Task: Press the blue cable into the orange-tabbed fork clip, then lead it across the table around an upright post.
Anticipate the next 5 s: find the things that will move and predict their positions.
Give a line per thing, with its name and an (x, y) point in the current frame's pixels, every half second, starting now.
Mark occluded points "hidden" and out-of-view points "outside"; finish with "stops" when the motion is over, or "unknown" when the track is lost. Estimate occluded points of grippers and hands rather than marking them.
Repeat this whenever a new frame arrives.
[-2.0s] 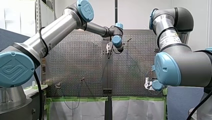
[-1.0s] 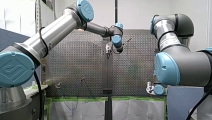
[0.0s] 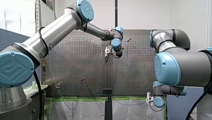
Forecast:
robot's left gripper: (120, 55) (120, 46) (122, 35) (124, 31) (126, 31) (123, 32) (120, 33) (121, 33) (121, 33) (122, 34) (121, 40)
robot's right gripper: (160, 101) (160, 101) (159, 101) (158, 101) (157, 101) (157, 101) (157, 101) (157, 101) (157, 101) (157, 100) (156, 94)

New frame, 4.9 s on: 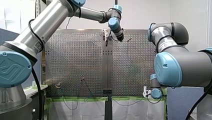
blue cable: (95, 97) (95, 97) (95, 97) (95, 97) (96, 97) (97, 98) (98, 98) stops
robot's left gripper: (122, 39) (121, 43) (120, 42) (120, 42) (120, 42) (120, 42) (119, 42) (119, 42) (119, 42) (119, 43) (119, 44)
robot's right gripper: (156, 95) (156, 88) (151, 76) (148, 66) (147, 56) (147, 48) (147, 48) (146, 42) (145, 45) (145, 41) (144, 41)

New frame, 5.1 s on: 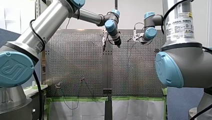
robot's left gripper: (119, 44) (124, 42) (128, 38) (131, 41) (133, 40) (129, 42) (128, 43) (125, 42) (122, 41) (119, 41) (116, 41)
robot's right gripper: (143, 41) (141, 40) (141, 39) (141, 39) (140, 38) (140, 38) (138, 37) stops

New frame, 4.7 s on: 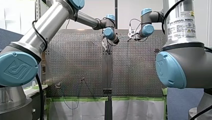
blue cable: (97, 96) (97, 96) (97, 95) (97, 94) (97, 94) (97, 93) (97, 93) (97, 93) (97, 92) (98, 90) (98, 87)
robot's left gripper: (117, 41) (115, 40) (117, 34) (118, 32) (121, 36) (122, 37) (121, 42) (121, 45) (121, 45) (119, 46) (120, 47)
robot's right gripper: (137, 37) (138, 37) (139, 34) (140, 30) (143, 31) (146, 32) (147, 36) (147, 42) (148, 50) (149, 60) (151, 64)

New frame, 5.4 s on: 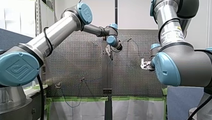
blue cable: (99, 84) (99, 80) (99, 76) (100, 73) (100, 70) (100, 69) (100, 68) (101, 67) (101, 65) (101, 63) (102, 62)
robot's right gripper: (151, 68) (151, 72) (152, 74) (152, 79) (156, 87) (157, 90) (158, 94) stops

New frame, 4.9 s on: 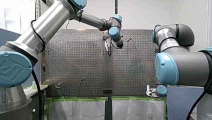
robot's left gripper: (121, 46) (126, 44) (126, 36) (124, 31) (120, 33) (118, 33) (119, 33) (118, 28) (119, 21) (116, 13) (112, 6)

